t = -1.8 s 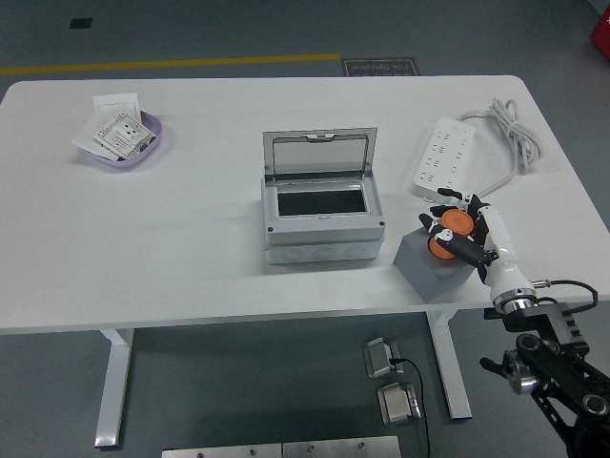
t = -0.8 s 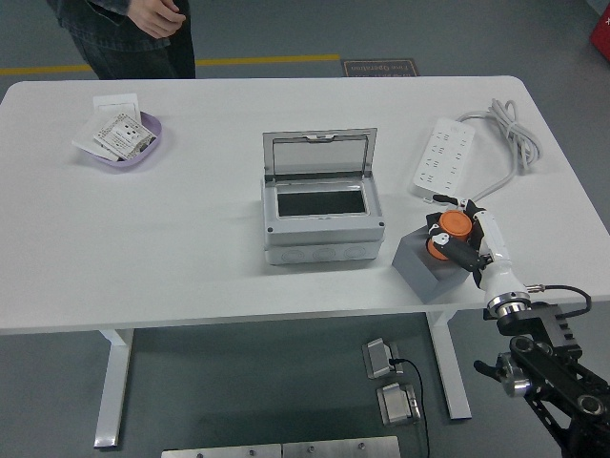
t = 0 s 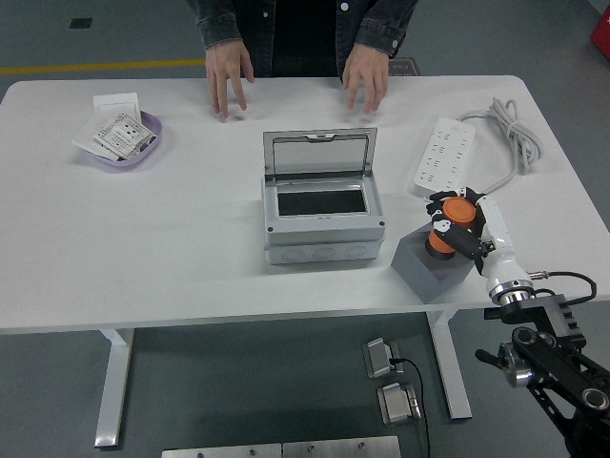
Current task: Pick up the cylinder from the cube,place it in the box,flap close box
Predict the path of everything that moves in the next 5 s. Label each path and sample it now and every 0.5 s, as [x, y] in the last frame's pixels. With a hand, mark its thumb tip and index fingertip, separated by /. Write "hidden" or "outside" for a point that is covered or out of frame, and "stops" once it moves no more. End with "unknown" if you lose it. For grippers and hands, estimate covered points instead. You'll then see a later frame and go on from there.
orange cylinder: [452, 225] [439, 188] [376, 172] [323, 163] [312, 179] [318, 181] [323, 192] [327, 201] [328, 211] stops
white and black robot hand: [434, 215]/[430, 198] [414, 184]/[409, 166] [352, 179]/[343, 161] [300, 178]/[287, 161] [289, 192]/[275, 178] [294, 194]/[281, 182] [291, 205]/[284, 186] [274, 217]/[284, 186] [275, 192]/[286, 153] [278, 156]/[292, 121] [286, 131]/[303, 101]
human hand on the left: [252, 81]/[244, 109] [278, 98]/[265, 131] [275, 95]/[267, 131] [273, 92]/[267, 131] [275, 95]/[267, 132] [290, 114]/[283, 139] [302, 125]/[303, 151] [299, 124]/[301, 156] stops
human hand on the right: [345, 87]/[350, 108] [359, 93]/[367, 128] [351, 93]/[367, 128] [345, 94]/[367, 129] [344, 98]/[365, 128] [335, 116]/[348, 135] [324, 125]/[332, 148] [324, 124]/[335, 153] [325, 122]/[336, 155] [326, 122]/[338, 158] [326, 122]/[338, 161]

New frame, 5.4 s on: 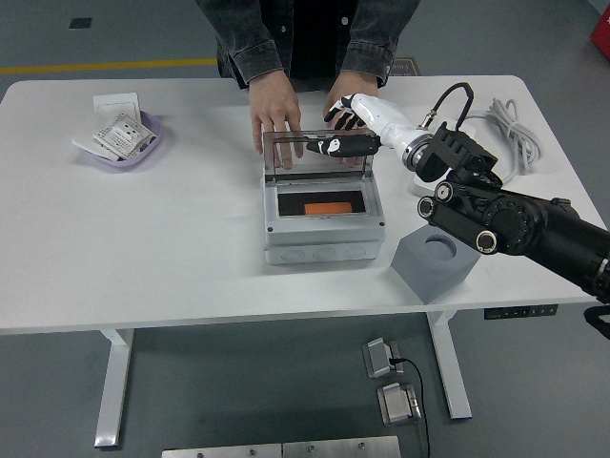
transparent box flap: [319, 154] [320, 166] [322, 185] [322, 195] stops
white and black robot hand: [307, 146]/[325, 119] [306, 181]/[319, 149] [302, 201]/[313, 169] [323, 190]/[335, 158] [397, 148]/[410, 123] [499, 104]/[507, 95] [539, 90]/[539, 86] [533, 94]/[530, 93] [531, 97]/[526, 95] [537, 98]/[531, 96] [547, 99]/[540, 97]
human hand on the left: [298, 122]/[299, 156] [298, 122]/[299, 154] [304, 120]/[300, 145] [249, 102]/[236, 113] [151, 80]/[136, 90] outside outside outside outside outside outside

